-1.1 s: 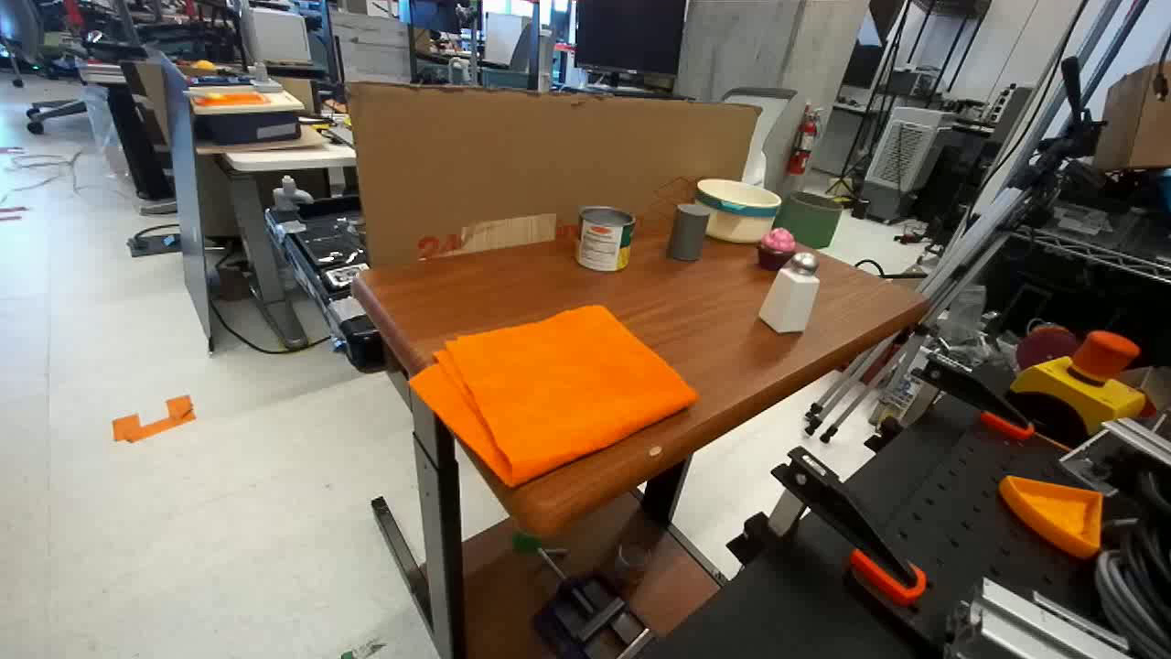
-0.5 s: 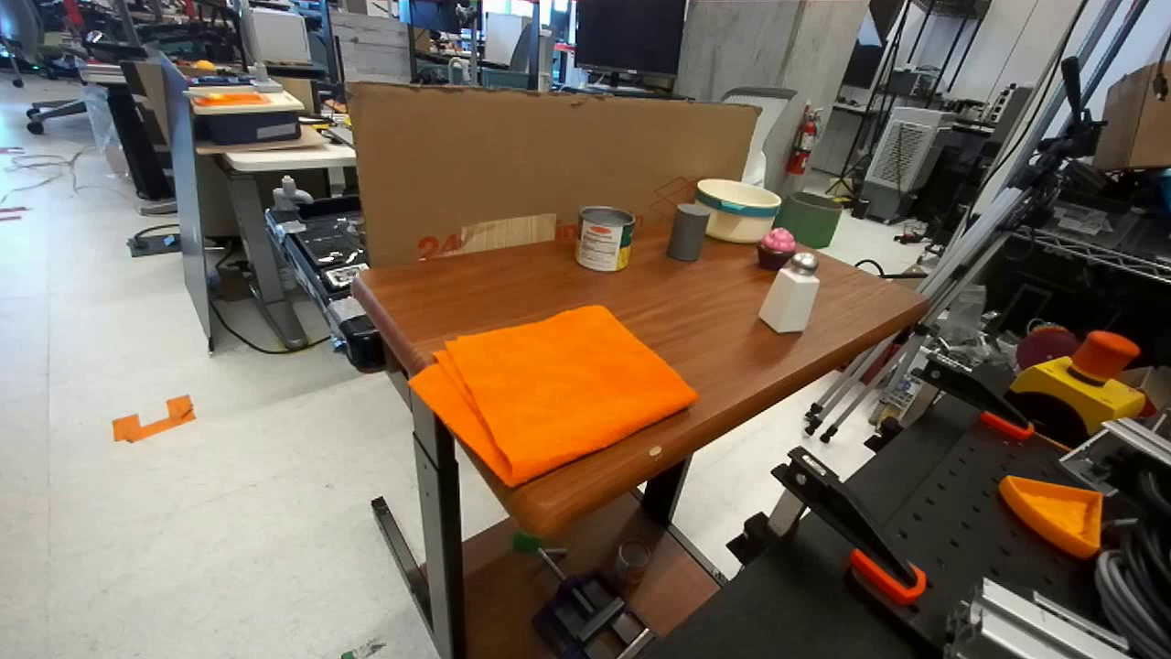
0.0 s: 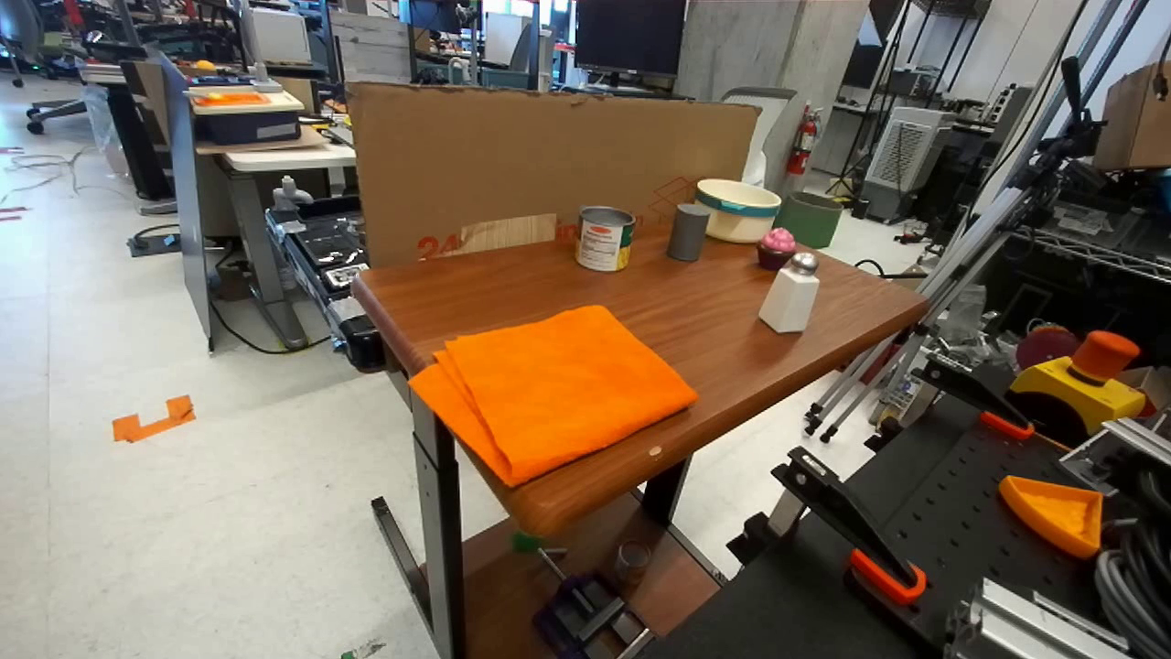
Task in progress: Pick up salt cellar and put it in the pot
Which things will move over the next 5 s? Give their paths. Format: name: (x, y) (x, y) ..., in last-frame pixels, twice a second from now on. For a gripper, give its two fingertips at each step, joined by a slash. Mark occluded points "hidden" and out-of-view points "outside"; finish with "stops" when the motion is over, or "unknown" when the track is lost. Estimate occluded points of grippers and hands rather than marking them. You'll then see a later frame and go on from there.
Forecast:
white salt cellar with silver cap: (790, 295) (790, 295) (790, 295) (790, 295) (790, 295) (790, 295) (790, 295) (789, 233) (787, 148) (769, 138) (748, 139)
gripper: outside outside (1002, 73)/(945, 41) (887, 154)/(809, 158) (866, 205)/(787, 225) (846, 240)/(773, 266) (834, 282)/(774, 308) (808, 291)/(783, 303) (795, 169)/(769, 173) (794, 90)/(768, 87) (759, 122)/(736, 120)

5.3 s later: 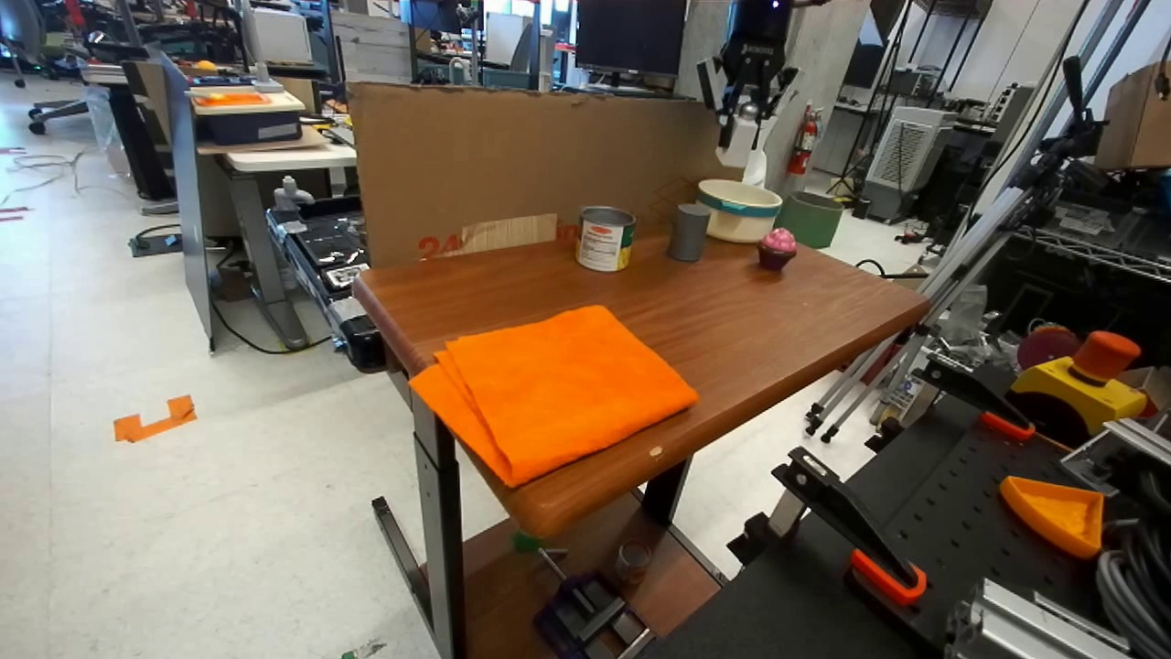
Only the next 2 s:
white salt cellar with silver cap: (737, 139) (737, 170) (737, 190) (734, 201) (732, 209)
gripper: (750, 150)/(726, 148) (749, 182)/(726, 182) (749, 198)/(727, 198) (746, 216)/(722, 216) (764, 193)/(712, 194)

